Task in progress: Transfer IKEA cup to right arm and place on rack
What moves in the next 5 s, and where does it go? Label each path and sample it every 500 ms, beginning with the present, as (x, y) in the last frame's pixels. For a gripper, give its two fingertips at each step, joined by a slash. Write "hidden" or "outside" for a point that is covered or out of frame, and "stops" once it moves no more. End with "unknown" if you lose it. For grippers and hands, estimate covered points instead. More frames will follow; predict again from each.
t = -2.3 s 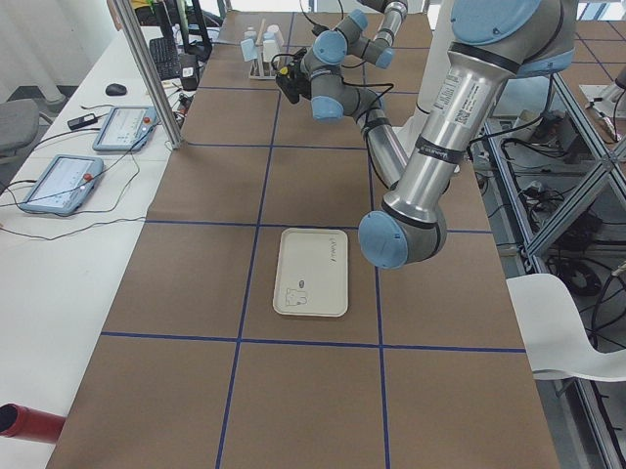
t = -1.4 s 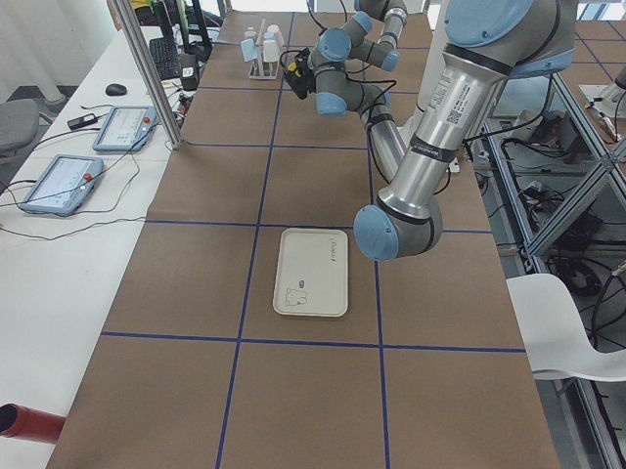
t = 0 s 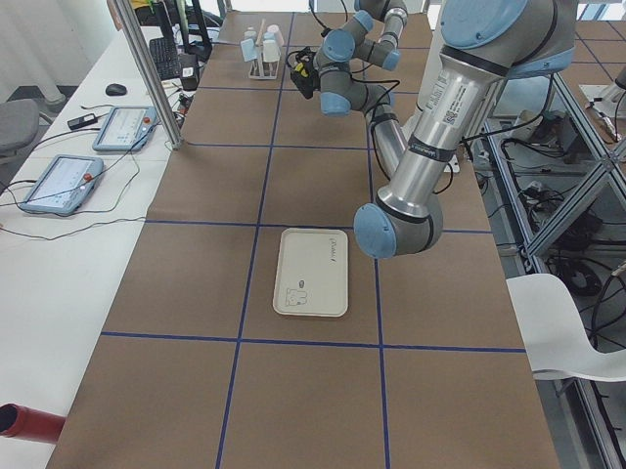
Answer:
yellow cup: (301, 68) (302, 68) (303, 68) (304, 68) (305, 68) (303, 68) (290, 62) (276, 57) (262, 38) (249, 16) (245, 10)
robot's left gripper: (313, 84)/(312, 83) (313, 84)/(312, 83) (313, 84)/(313, 84) (314, 84)/(313, 84) (314, 83)/(314, 83) (315, 89)/(309, 76) (317, 104)/(308, 78) (312, 131)/(308, 104) (298, 157)/(303, 132) (285, 171)/(294, 149) (285, 172)/(294, 150)
robot's right gripper: (311, 90)/(293, 73) (312, 92)/(296, 75) (314, 92)/(298, 76) (314, 91)/(300, 77) (313, 90)/(300, 78) (312, 89)/(300, 77) (309, 85)/(296, 72) (285, 72)/(275, 57) (262, 48)/(252, 34) (254, 15)/(242, 5) outside

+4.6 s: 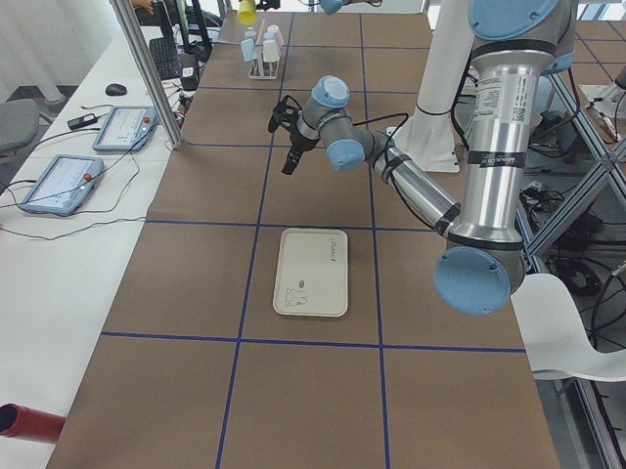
yellow cup: (246, 13) (245, 10) (244, 7) (245, 9) (247, 13) (248, 16) (250, 19) (251, 21) stops
robot's right gripper: (253, 9)/(241, 0) outside outside (249, 2)/(238, 3) (250, 6)/(240, 7) (251, 6)/(241, 8) (251, 8)/(241, 10) stops

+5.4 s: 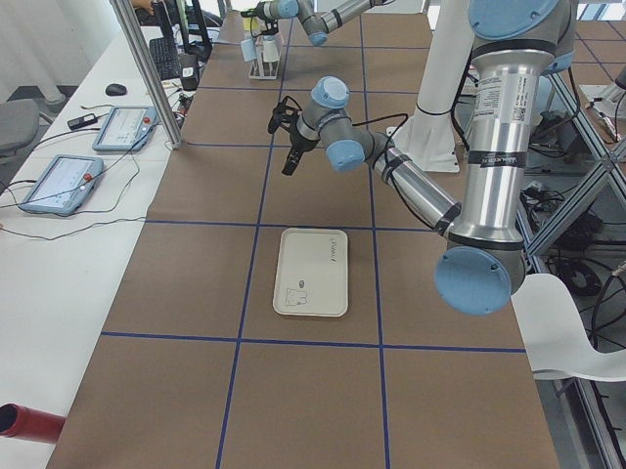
robot's left gripper: (285, 172)/(294, 150) (285, 172)/(294, 149) (285, 172)/(295, 149) (285, 172)/(294, 149) (285, 172)/(294, 149) (285, 170)/(295, 148) (285, 170)/(295, 147) (285, 170)/(294, 147) (285, 170)/(294, 148) (285, 173)/(295, 151) (272, 203)/(286, 182)
robot's right gripper: (254, 10)/(244, 13) (254, 11)/(244, 14) (255, 11)/(243, 14) (256, 10)/(242, 14) (253, 7)/(239, 9) outside (270, 6)/outside (277, 8)/outside (292, 11)/(288, 3) (306, 13)/(306, 4) (313, 10)/outside

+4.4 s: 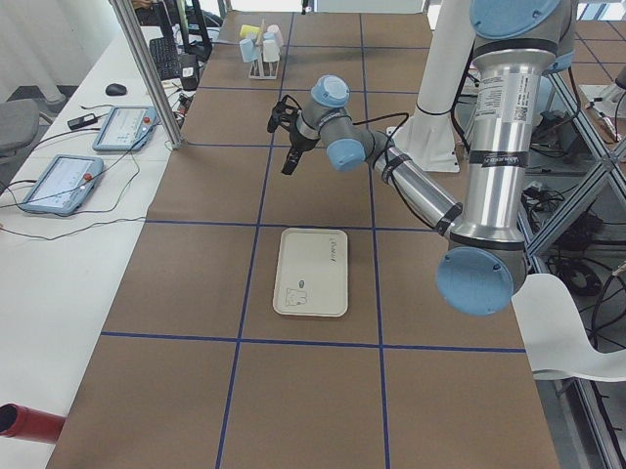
robot's left gripper: (285, 173)/(294, 150) (276, 197)/(289, 175) (251, 276)/(269, 251) (270, 343)/(288, 312) (298, 360)/(312, 324) (302, 364)/(315, 328) (301, 361)/(314, 325) stops
robot's right gripper: (305, 13)/(305, 4) (312, 10)/outside (316, 11)/(315, 1) (318, 13)/(317, 4) stops

